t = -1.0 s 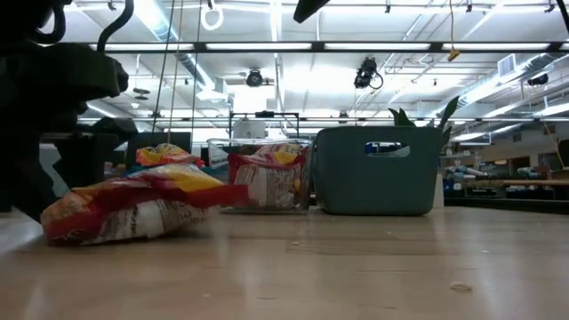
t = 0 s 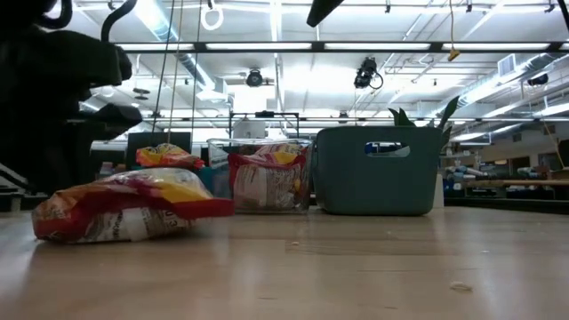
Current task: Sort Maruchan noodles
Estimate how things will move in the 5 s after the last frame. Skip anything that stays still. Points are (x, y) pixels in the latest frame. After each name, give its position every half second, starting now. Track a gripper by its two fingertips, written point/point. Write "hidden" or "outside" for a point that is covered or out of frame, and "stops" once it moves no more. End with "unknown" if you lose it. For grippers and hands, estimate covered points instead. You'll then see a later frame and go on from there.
red and yellow Maruchan noodle packet: (128, 205) (134, 188) (159, 162) (244, 111) (284, 105) (272, 147) (268, 151) stops
robot's left gripper: (82, 211)/(80, 211) (100, 180)/(97, 181) (143, 118)/(141, 118) (230, 71)/(229, 71) (267, 84)/(267, 84) (255, 130)/(255, 129) (236, 146)/(235, 142) (218, 106)/(213, 98) (185, 66)/(177, 52) (165, 56)/(159, 41) (162, 61)/(160, 52)
robot's right gripper: (312, 24)/(311, 26) (321, 21)/(319, 24) (343, 4)/(343, 6) (341, 4)/(341, 6) (338, 3)/(339, 4) outside outside/(356, 1) (359, 20)/(361, 21) (334, 86)/(336, 88) (382, 75)/(383, 77) (418, 83)/(419, 85)

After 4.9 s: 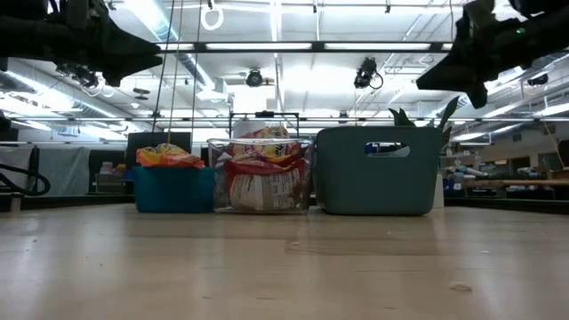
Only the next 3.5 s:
robot's left gripper: (162, 60)/(159, 49) (162, 71)/(159, 63) (152, 51)/(147, 39) stops
robot's right gripper: (413, 85)/(414, 87) (429, 90)/(429, 93) stops

